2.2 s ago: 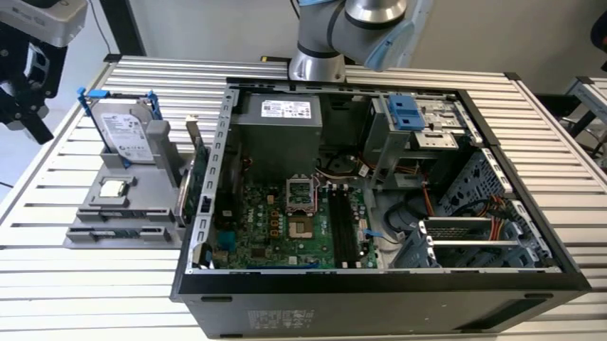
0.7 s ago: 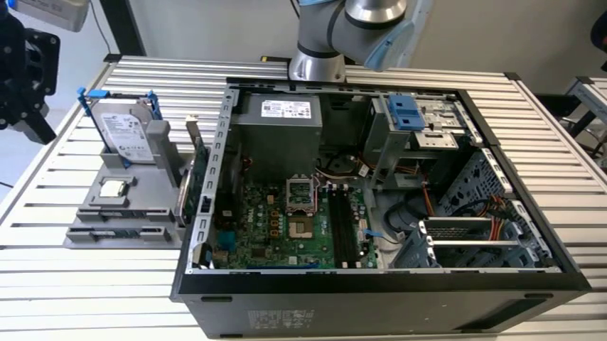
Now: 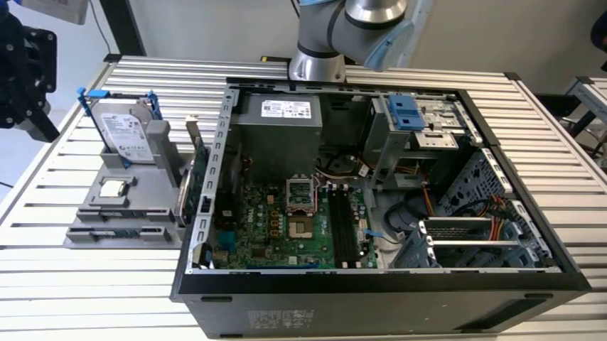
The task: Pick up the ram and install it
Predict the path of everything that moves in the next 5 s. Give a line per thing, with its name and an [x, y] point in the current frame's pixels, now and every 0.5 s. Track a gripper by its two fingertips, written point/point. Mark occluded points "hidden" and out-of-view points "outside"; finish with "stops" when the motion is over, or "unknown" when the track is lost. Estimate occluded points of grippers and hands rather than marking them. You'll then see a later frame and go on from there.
gripper: [47, 135]/[47, 135] [50, 131]/[50, 131] [49, 131]/[49, 131] [47, 131]/[47, 131] [46, 131]/[46, 131] [45, 131]/[45, 131] [46, 133]/[46, 133] [51, 139]/[51, 139] [52, 140]/[52, 140] [60, 105]/[29, 163] [60, 105]/[29, 164]

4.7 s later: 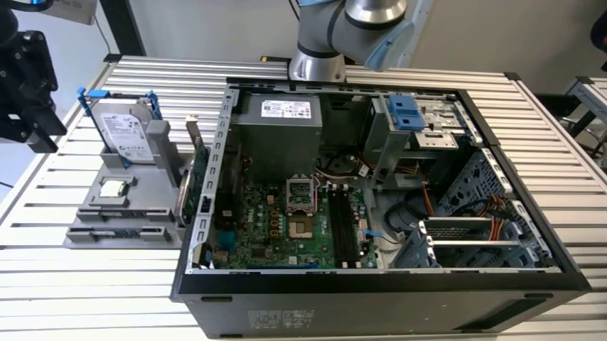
gripper: [60, 105]/[29, 164] [60, 105]/[29, 164] [62, 108]/[31, 167] [66, 114]/[36, 172] [70, 119]/[41, 177] [73, 122]/[46, 180] [77, 125]/[50, 183] [80, 127]/[54, 184] [82, 129]/[57, 186] [83, 131]/[58, 187] [83, 135]/[58, 191]

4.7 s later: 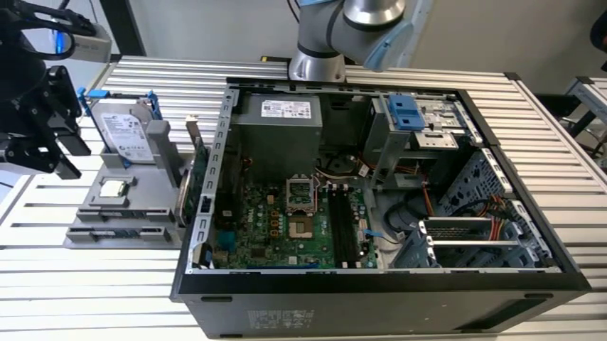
gripper: [83, 131]/[58, 188] [83, 136]/[58, 192] [84, 138]/[60, 193] [86, 140]/[62, 195] [88, 143]/[64, 198] [89, 144]/[66, 199] [90, 146]/[68, 200] stops

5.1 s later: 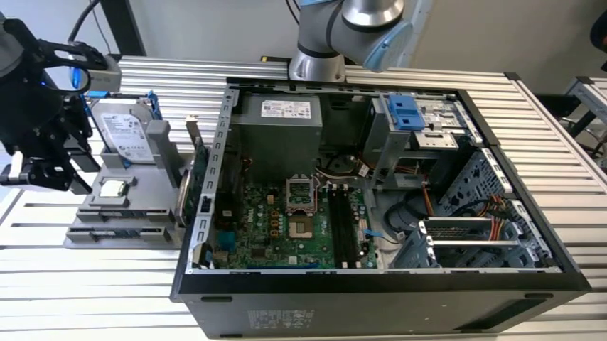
gripper: [93, 149]/[71, 203] [94, 150]/[72, 204] [94, 151]/[73, 205] [95, 152]/[74, 206] [96, 154]/[75, 208] [96, 157]/[75, 210] [97, 160]/[76, 213] [98, 162]/[76, 215] [98, 165]/[76, 218] [100, 169]/[78, 221] [102, 173]/[80, 226]

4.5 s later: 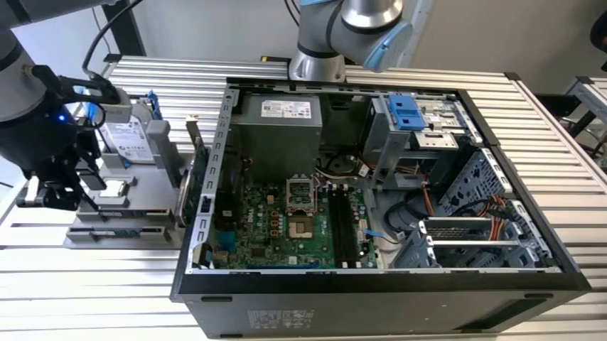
gripper: [100, 169]/[78, 221] [102, 173]/[80, 226] [106, 177]/[83, 229] [108, 180]/[85, 232] [111, 183]/[89, 235] [114, 187]/[92, 238] [116, 190]/[95, 241] [119, 193]/[99, 244] [121, 195]/[101, 245] [121, 197]/[102, 248] [122, 199]/[103, 250]

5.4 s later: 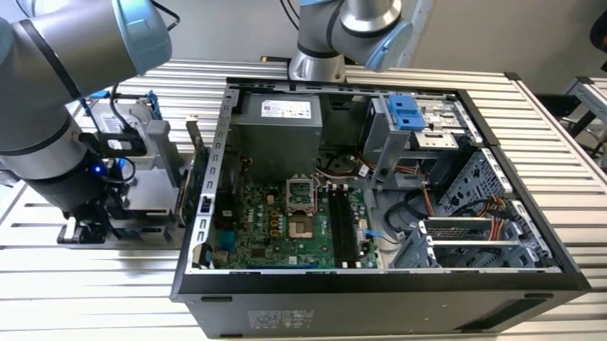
green RAM stick: [117, 233] [117, 233] [117, 233] [117, 232] [118, 230] [119, 229] [119, 229] [118, 229] [116, 227] [113, 222] [110, 218]
gripper: [123, 201]/[103, 251] [123, 201]/[104, 252] [123, 201]/[104, 252] [117, 229]/[117, 229] [117, 229]/[117, 229] [117, 229]/[117, 229] [117, 229]/[117, 229] [117, 229]/[117, 229] [115, 227]/[115, 227] [113, 223]/[113, 223] [109, 218]/[109, 218]

